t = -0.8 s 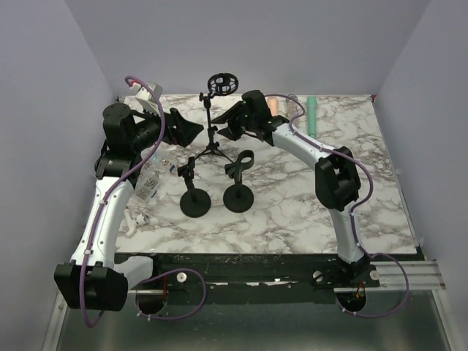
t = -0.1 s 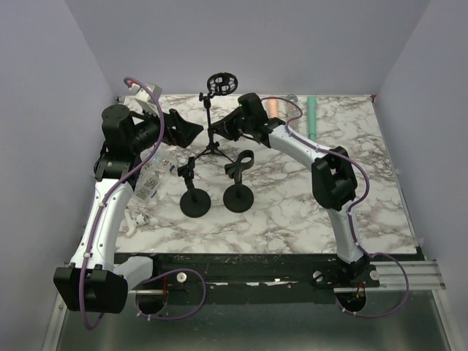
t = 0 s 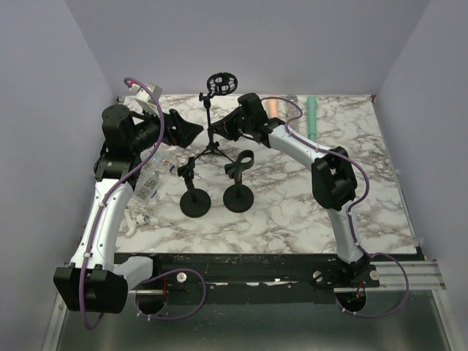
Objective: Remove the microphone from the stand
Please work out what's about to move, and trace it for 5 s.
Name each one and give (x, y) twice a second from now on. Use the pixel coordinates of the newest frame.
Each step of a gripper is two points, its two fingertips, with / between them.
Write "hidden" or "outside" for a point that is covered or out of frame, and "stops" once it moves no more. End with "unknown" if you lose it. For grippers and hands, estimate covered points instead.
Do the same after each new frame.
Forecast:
black tripod microphone stand with ring shock mount: (214, 119) (214, 120) (214, 123) (214, 124) (214, 124) (215, 124) (215, 124) (215, 126) stops
robot's right gripper: (213, 128)/(216, 132) (212, 130)/(214, 134) (214, 131)/(217, 139) (213, 114)/(226, 131) (214, 130)/(225, 142) (213, 131)/(219, 138) (216, 133)/(218, 136) (213, 131)/(214, 134) (211, 134)/(212, 138) (211, 127)/(219, 140) (210, 133)/(218, 143)

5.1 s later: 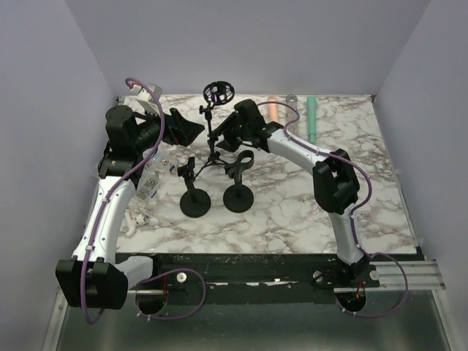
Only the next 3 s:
black tripod microphone stand with ring shock mount: (213, 129) (210, 139) (204, 146) stops
robot's left gripper: (184, 119)/(203, 125) (184, 119)/(203, 125) (184, 119)/(203, 125) (184, 119)/(203, 125) (192, 121)/(211, 129) (178, 119)/(201, 134) (141, 144)/(174, 165)
robot's right gripper: (209, 136)/(217, 146) (211, 138)/(214, 142) (213, 136)/(225, 151) (227, 122)/(242, 136) (277, 115)/(302, 118) (342, 133)/(374, 135) (376, 143)/(408, 149)

